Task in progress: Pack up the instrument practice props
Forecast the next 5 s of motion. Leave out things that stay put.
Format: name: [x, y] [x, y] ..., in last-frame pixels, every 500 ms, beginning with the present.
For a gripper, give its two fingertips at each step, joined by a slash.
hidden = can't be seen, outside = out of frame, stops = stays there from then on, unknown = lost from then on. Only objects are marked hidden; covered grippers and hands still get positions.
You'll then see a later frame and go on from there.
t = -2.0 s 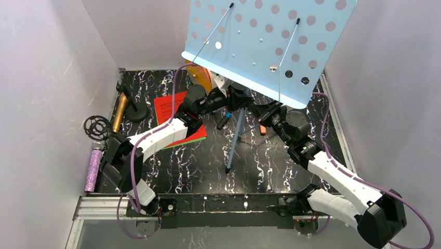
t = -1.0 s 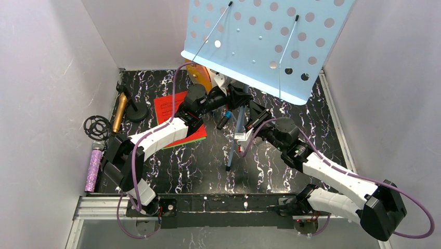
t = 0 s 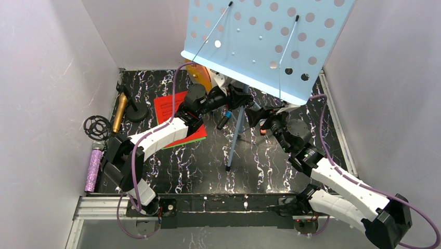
robot's left gripper: [249, 94]/[251, 96] [249, 94]/[251, 96] [249, 94]/[251, 97] [250, 95]/[252, 98] [250, 95]/[252, 98] [250, 95]/[252, 98] [250, 95]/[252, 98] [250, 95]/[252, 98] [242, 94]/[248, 100] [228, 123]/[237, 130] [236, 131]/[241, 134]
robot's right gripper: [247, 108]/[263, 106] [250, 102]/[258, 105] [250, 102]/[250, 102] [251, 106]/[252, 105] [250, 117]/[262, 105] [268, 96]/[283, 90] [255, 83]/[264, 71] [244, 81]/[247, 71] stops

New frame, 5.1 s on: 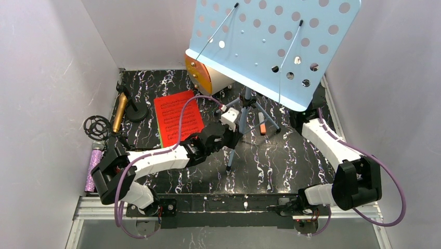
light blue perforated music stand: [269, 67] [272, 68] [274, 70] [276, 72] [273, 75] [273, 76] [273, 75] [277, 80] [282, 86] [284, 97] [282, 112]
robot's left gripper: [240, 132]/[242, 133] [242, 128]/[244, 129] [246, 125]/[248, 127] [247, 126]/[249, 128] [234, 104]/[250, 115] [235, 115]/[253, 126] [248, 112]/[265, 123] [254, 115]/[262, 121] [255, 131]/[262, 137] [251, 153]/[257, 157] [252, 155]/[258, 159]
robot's right gripper: [245, 78]/[246, 75] [246, 82]/[248, 79] [246, 89]/[248, 85] [248, 91]/[250, 88] [246, 97]/[248, 93] [246, 97]/[248, 93] [246, 96]/[248, 93] [248, 95]/[250, 92] [256, 96]/[258, 95] [262, 116]/[264, 116] [266, 120]/[268, 121]

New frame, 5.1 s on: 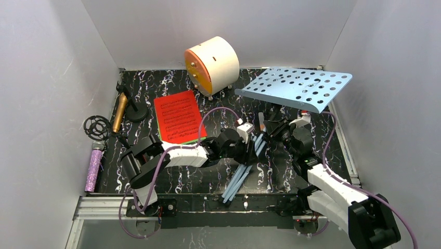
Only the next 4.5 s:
light blue perforated music stand: [282, 116] [280, 120] [277, 121] [274, 122] [275, 122] [278, 123] stops
robot's left gripper: [252, 155]/[259, 159] [253, 154]/[260, 157] [251, 150]/[258, 153] [251, 150]/[259, 152] [256, 150]/[263, 152] [259, 149]/[269, 152] [249, 137]/[262, 139] [192, 117]/[208, 112] [142, 114]/[164, 110] [112, 136]/[136, 130]
robot's right gripper: [267, 121]/[269, 122] [268, 122]/[271, 123] [267, 121]/[274, 124] [269, 116]/[281, 121] [274, 112]/[289, 118] [281, 115]/[297, 121] [291, 115]/[309, 121] [303, 116]/[323, 123] [309, 118]/[331, 124] [309, 120]/[331, 125]

